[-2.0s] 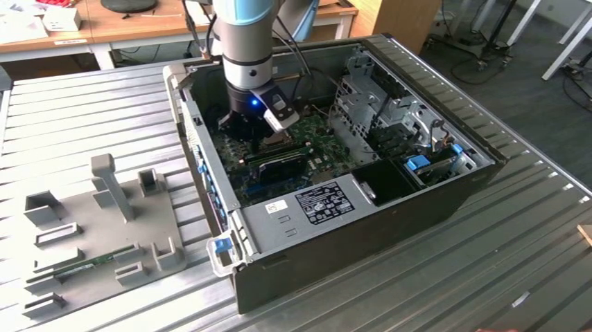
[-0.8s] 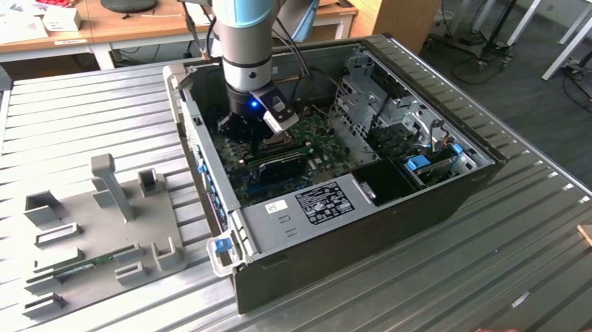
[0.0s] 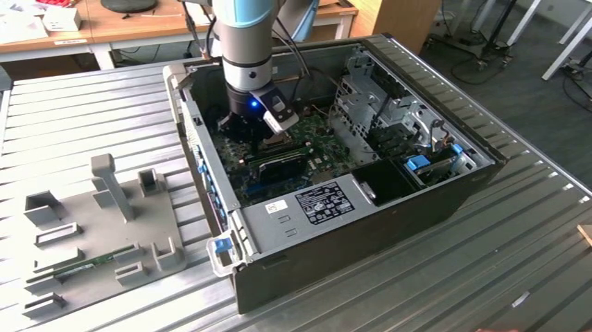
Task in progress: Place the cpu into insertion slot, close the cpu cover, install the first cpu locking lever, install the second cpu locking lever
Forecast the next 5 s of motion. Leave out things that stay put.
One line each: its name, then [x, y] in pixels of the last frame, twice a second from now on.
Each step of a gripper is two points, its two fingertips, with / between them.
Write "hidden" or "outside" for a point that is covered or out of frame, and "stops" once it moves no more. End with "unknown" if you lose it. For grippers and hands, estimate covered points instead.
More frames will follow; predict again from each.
gripper: [256, 150]/[256, 150] [256, 149]/[256, 149] [256, 147]/[256, 147] [256, 144]/[256, 144] [256, 144]/[256, 144] [260, 143]/[259, 143] [266, 141]/[266, 141] [272, 139]/[272, 139] stops

